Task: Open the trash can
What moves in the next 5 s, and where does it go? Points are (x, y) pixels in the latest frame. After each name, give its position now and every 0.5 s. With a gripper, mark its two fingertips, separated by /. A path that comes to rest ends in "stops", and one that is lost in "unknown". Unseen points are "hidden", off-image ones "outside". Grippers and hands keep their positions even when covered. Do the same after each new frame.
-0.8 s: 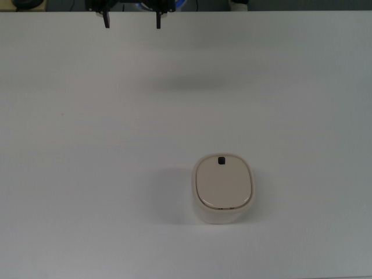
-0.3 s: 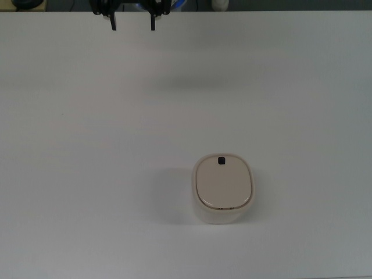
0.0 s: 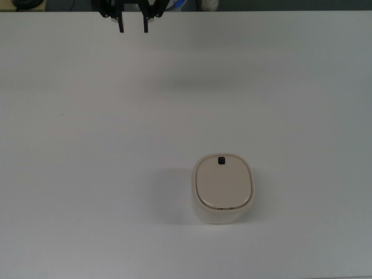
beige trash can lid: (224, 181) (224, 181) (224, 181) (224, 181) (224, 181) (224, 181) (224, 182) (227, 192) (229, 196) stops
gripper: (124, 30)/(145, 30) (136, 33)/(136, 33) (163, 80)/(164, 80) (193, 125)/(193, 125) (202, 156)/(203, 156) (216, 164)/(216, 164) (220, 166)/(221, 166) (222, 162)/(222, 162) (207, 107)/(208, 107) (165, 48)/(166, 48) (147, 30)/(166, 30)

